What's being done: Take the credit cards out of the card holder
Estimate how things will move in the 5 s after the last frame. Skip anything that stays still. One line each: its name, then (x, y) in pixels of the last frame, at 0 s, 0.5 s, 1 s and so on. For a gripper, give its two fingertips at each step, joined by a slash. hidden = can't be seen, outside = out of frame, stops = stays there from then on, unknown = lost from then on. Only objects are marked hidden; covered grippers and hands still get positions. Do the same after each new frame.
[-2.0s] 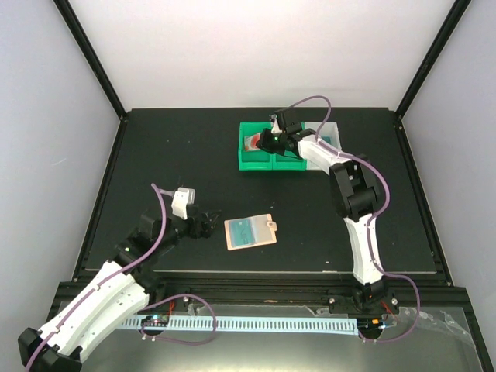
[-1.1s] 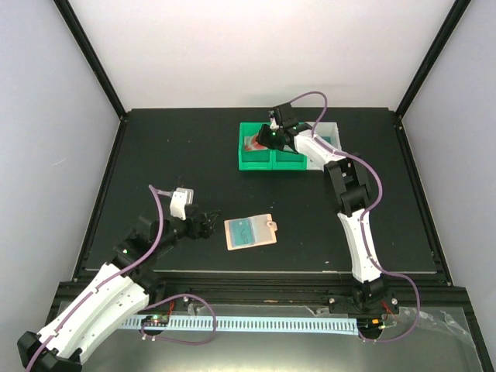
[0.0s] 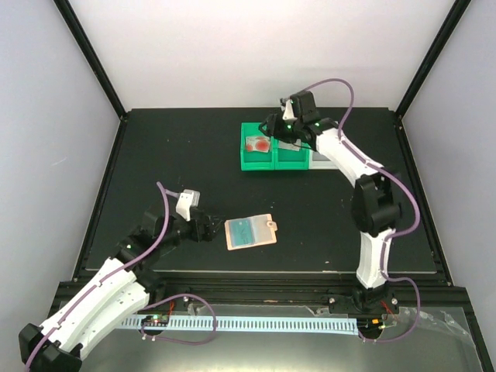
left gripper: (225, 219)/(220, 227) (229, 222)/(226, 228) (233, 225)/(232, 228) (236, 226)/(236, 229) (238, 228)/(238, 230) (241, 230)/(241, 232) (241, 230)/(241, 232) (238, 230)/(238, 232) (234, 230)/(234, 232) (233, 232)/(233, 234) (237, 229)/(237, 231)
right gripper: (259, 126)/(266, 135) (260, 160)/(265, 168) (261, 193)/(265, 201) (264, 217)/(266, 224) (271, 220)/(273, 229) (276, 222)/(278, 231) (271, 221)/(274, 231) (258, 223)/(262, 235) (246, 225)/(249, 239) (249, 229)/(252, 243) (251, 232)/(253, 245)

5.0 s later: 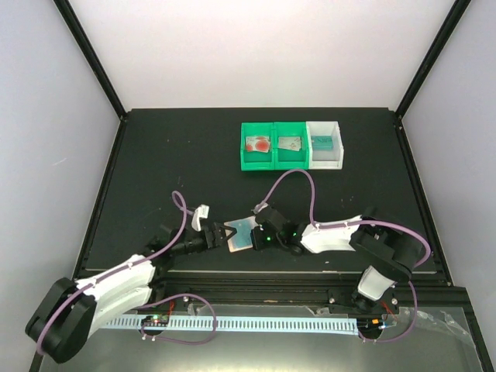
left gripper: (236, 229)/(236, 232) (240, 226)/(240, 228) (239, 229)/(239, 231) (239, 230)/(239, 233) (239, 231)/(239, 234) (238, 232)/(238, 235) (238, 232)/(238, 234) (237, 230)/(237, 233) (238, 229)/(238, 231) (243, 227)/(243, 229) (251, 228)/(251, 230)
right gripper: (251, 232)/(253, 245) (244, 237)/(248, 243) (243, 238)/(247, 244) (243, 238)/(247, 244) (243, 238)/(247, 244) (243, 238)/(247, 244) (242, 238)/(246, 244) (241, 238)/(245, 244) (240, 239)/(244, 244) (241, 241)/(244, 246) (247, 242)/(251, 247)

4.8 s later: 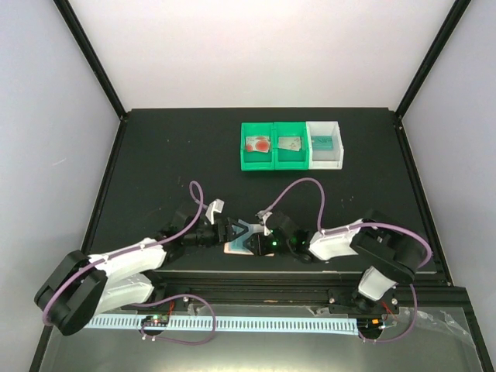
teal credit card: (241, 236) (245, 238) (245, 238) (242, 236) (242, 236) (245, 237) (253, 237) (261, 234) (264, 235) (262, 237) (256, 240)
left gripper: (248, 228)/(248, 230) (254, 228)/(254, 231) (252, 226)/(252, 229) (250, 229)/(250, 232) (252, 230)/(252, 232) (258, 231)/(258, 233) (265, 230)/(265, 232) (266, 227)/(266, 230) (257, 227)/(257, 230) (250, 227)/(249, 229) (249, 230)/(248, 233)
right gripper: (243, 243)/(247, 248) (253, 241)/(256, 246) (253, 242)/(256, 247) (251, 241)/(255, 246) (252, 241)/(255, 246) (255, 242)/(259, 247) (265, 238)/(268, 242) (274, 231)/(276, 235) (271, 230)/(273, 235) (269, 231)/(270, 235) (265, 234)/(266, 238)

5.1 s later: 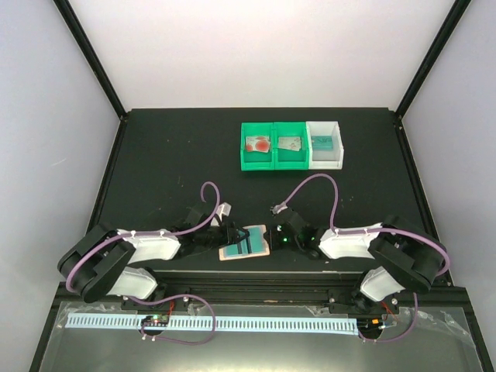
left gripper: (249, 232)/(249, 235) (250, 232)/(250, 236) (248, 233)/(248, 236) (246, 234)/(246, 236) (247, 235)/(247, 237) (248, 235)/(248, 238) (245, 234)/(245, 237) (243, 239)/(243, 241) stops
right gripper: (264, 235)/(265, 239) (264, 236)/(265, 240) (263, 236)/(264, 240) (262, 236)/(262, 240) (261, 235)/(262, 239) (260, 234)/(262, 238) (263, 240)/(264, 244) (260, 246)/(261, 249) (259, 246)/(259, 249) stops

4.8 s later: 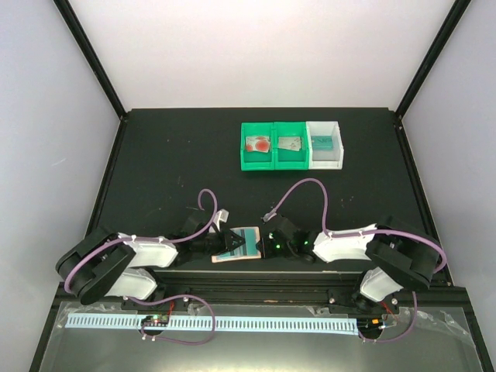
teal credit card: (247, 243) (245, 243) (243, 243) (242, 243) (240, 243) (239, 243) (239, 243) (233, 240) (229, 230) (230, 225) (233, 224)
left gripper: (245, 240)/(245, 243) (243, 241)/(243, 243) (241, 241)/(241, 243) (239, 241)/(239, 243) (236, 242)/(236, 244) (235, 241)/(235, 243) (234, 241)/(234, 243) (229, 239)/(229, 241) (225, 229)/(225, 232) (225, 226)/(225, 228) (226, 225)/(226, 227)
right gripper: (257, 244)/(257, 247) (255, 244)/(256, 247) (255, 244)/(256, 247) (255, 244)/(256, 247) (255, 244)/(256, 247) (255, 244)/(256, 247) (255, 244)/(256, 247) (257, 244)/(258, 247) (253, 228)/(256, 233) (250, 223)/(252, 232) (249, 225)/(249, 237)

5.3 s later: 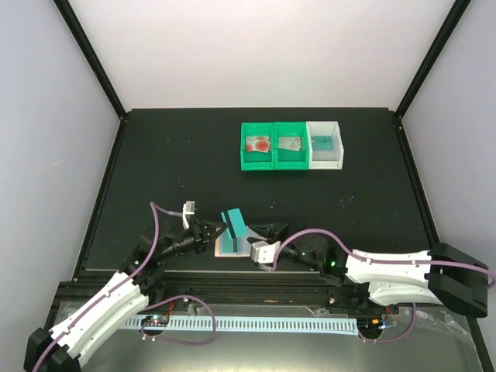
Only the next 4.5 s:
teal credit card: (234, 223) (236, 224) (236, 226) (243, 208) (263, 177) (298, 147) (325, 135) (328, 133) (323, 136) (322, 137)
left gripper: (226, 225)/(226, 227) (227, 224)/(227, 228) (226, 220)/(226, 230) (224, 215)/(223, 225) (223, 212)/(220, 219) (225, 211)/(219, 221) (227, 210)/(222, 221) (230, 208)/(225, 219) stops
right gripper: (249, 226)/(247, 239) (246, 228)/(246, 236) (246, 230)/(246, 233) (256, 215)/(256, 218) (274, 184)/(274, 186) (306, 152)/(306, 154) (332, 137)/(331, 141) (335, 134)/(334, 138) (330, 136)/(329, 140) (328, 136)/(327, 140)

